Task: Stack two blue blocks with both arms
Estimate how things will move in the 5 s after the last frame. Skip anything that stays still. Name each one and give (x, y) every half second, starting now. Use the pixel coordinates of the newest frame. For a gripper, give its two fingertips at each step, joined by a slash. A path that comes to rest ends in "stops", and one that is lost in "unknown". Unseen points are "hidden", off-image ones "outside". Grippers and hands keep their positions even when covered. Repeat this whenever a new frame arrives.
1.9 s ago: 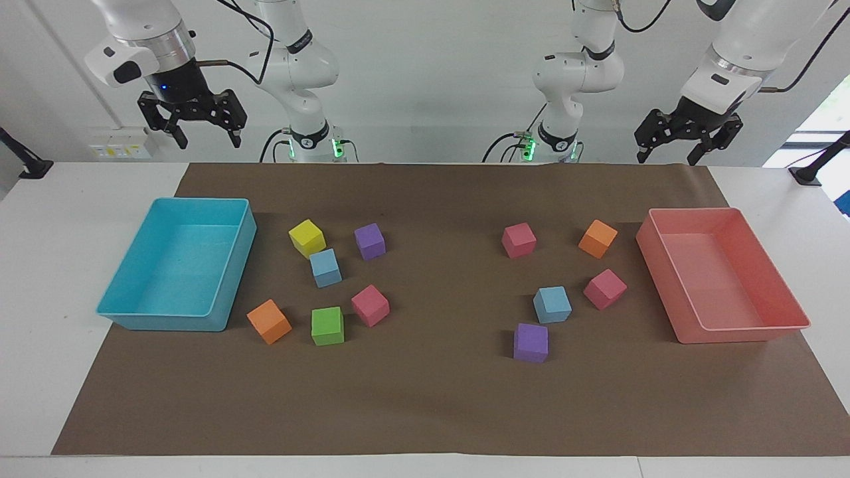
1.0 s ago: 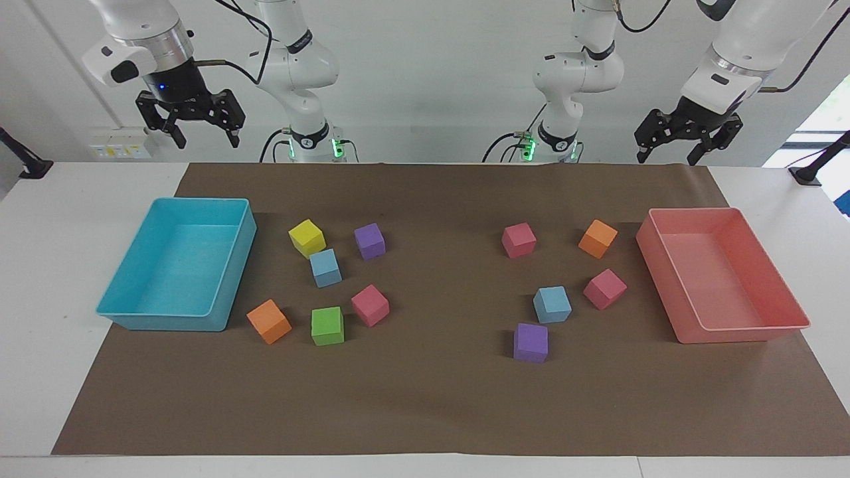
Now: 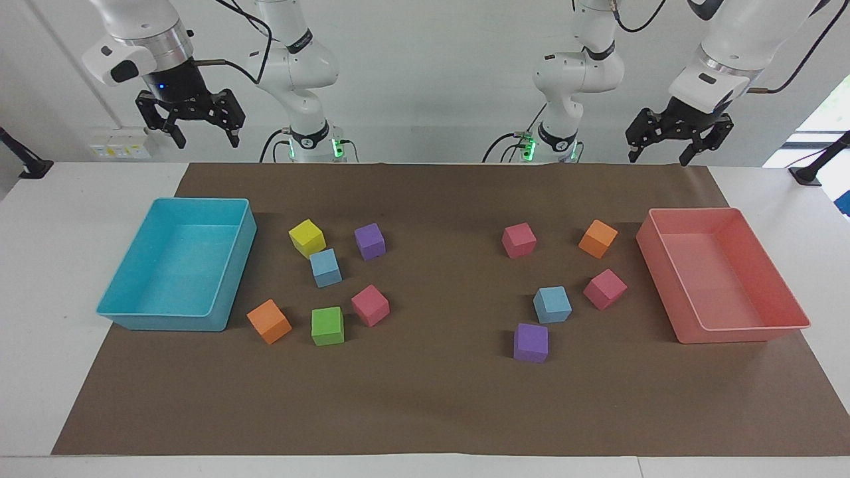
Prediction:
robot's right gripper: (185, 145)/(234, 145) (188, 143)/(237, 143) (211, 170)/(258, 168) (252, 215)/(296, 210) (276, 250)/(316, 242) (293, 263)/(329, 254) (303, 266)/(337, 256) (302, 268)/(337, 255) stops

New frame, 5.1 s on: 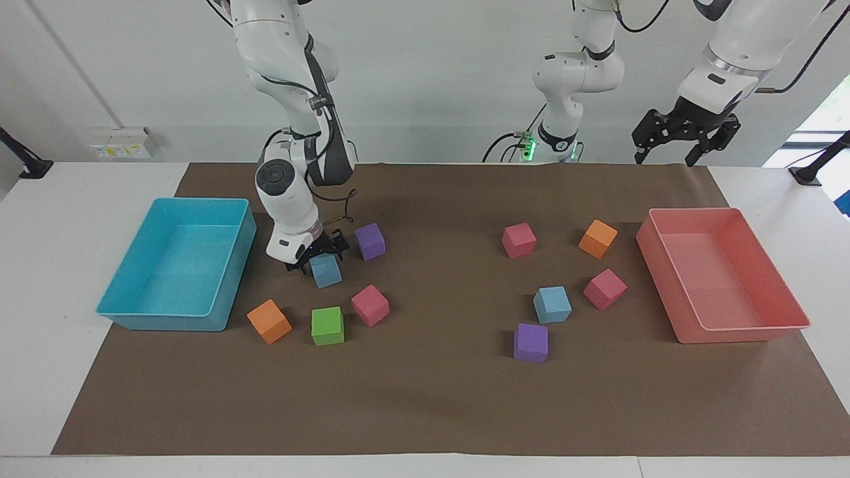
blue block: (324, 268) (320, 270) (335, 263) (377, 262) (420, 269) (440, 273) stops
robot's left gripper: (641, 161)/(688, 163) (641, 161)/(688, 163) (641, 161)/(688, 163) (641, 161)/(688, 163) (642, 161)/(690, 163) (642, 161)/(689, 163) (641, 162)/(689, 163) (642, 173)/(690, 174) (634, 224)/(680, 225) (597, 267)/(642, 268) (557, 302)/(599, 301)
robot's right gripper: (311, 271)/(334, 263) (310, 272)/(332, 267) (319, 261)/(341, 260) (371, 257)/(393, 256) (416, 268)/(437, 267) (430, 271)/(450, 270) (431, 271)/(450, 269) (433, 271)/(453, 269) (431, 271)/(452, 269) (419, 266)/(455, 263) (393, 263)/(431, 261)

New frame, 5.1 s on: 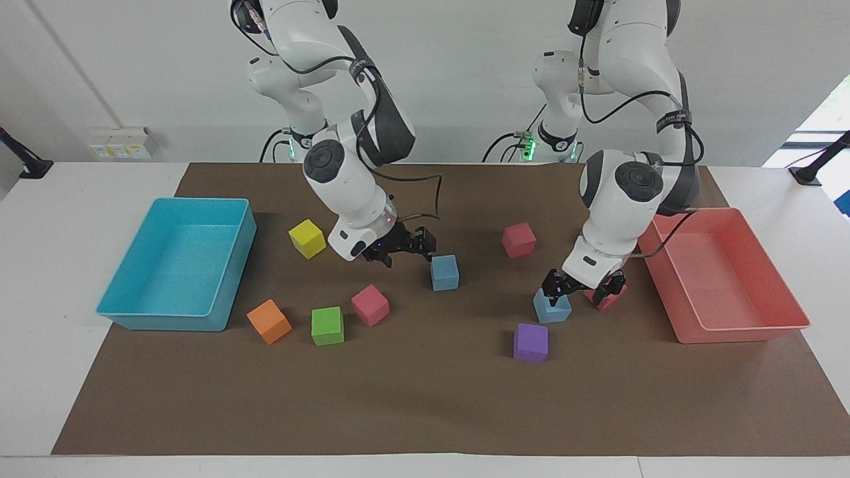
blue block: (552, 304) (552, 304) (552, 304) (552, 304) (553, 304) (555, 304) (561, 298) (570, 279) (489, 267) (450, 264) (440, 264)
robot's left gripper: (554, 304)/(595, 303) (549, 307)/(587, 306) (533, 310)/(569, 306) (537, 311)/(573, 306) (538, 312)/(571, 308) (543, 312)/(565, 309) (560, 292)/(584, 288) (508, 272)/(532, 270) (462, 270)/(485, 267) (427, 270)/(449, 267) (428, 271)/(450, 268)
robot's right gripper: (391, 265)/(428, 260) (398, 265)/(429, 261) (404, 267)/(424, 265) (412, 268)/(412, 268) stops

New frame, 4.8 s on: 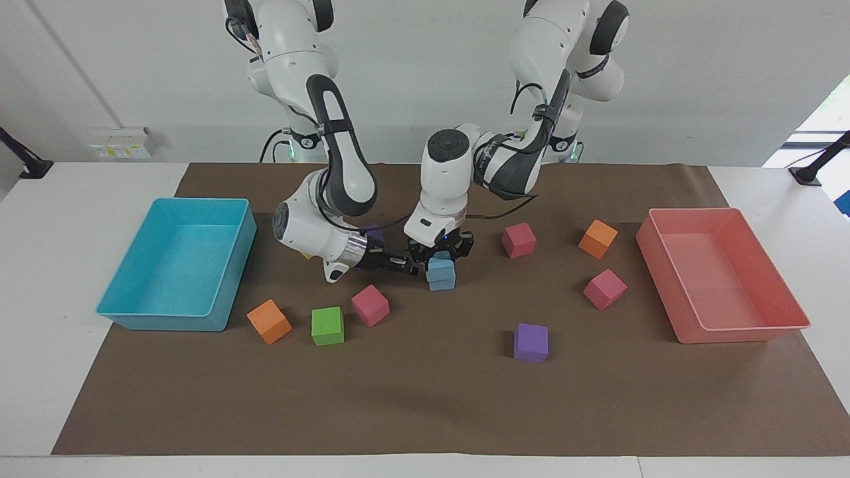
robot's left gripper: (427, 270)/(449, 267) (428, 269)/(450, 267) (430, 269)/(453, 266) (432, 267)/(454, 264) (424, 264)/(461, 261) (430, 262)/(468, 258) (510, 237)/(552, 233) (608, 222)/(652, 222) (631, 186)/(676, 186) (641, 188)/(686, 188) (641, 190)/(687, 191)
robot's right gripper: (414, 273)/(414, 273) (414, 273)/(414, 273) (414, 273)/(414, 273) (414, 273)/(414, 273) (414, 273)/(414, 273) (413, 274)/(413, 274) (413, 274)/(413, 274) (392, 270)/(393, 269) (349, 269)/(370, 265) (302, 267)/(342, 261) (258, 249)/(302, 247)

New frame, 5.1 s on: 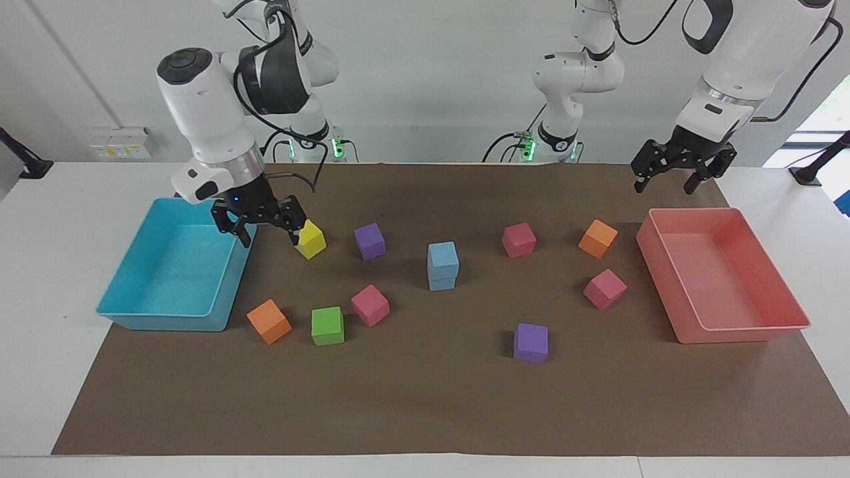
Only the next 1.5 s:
robot's right gripper: (252, 246)/(297, 244) (205, 210)/(252, 212) (189, 187)/(235, 190) (178, 164)/(226, 167)

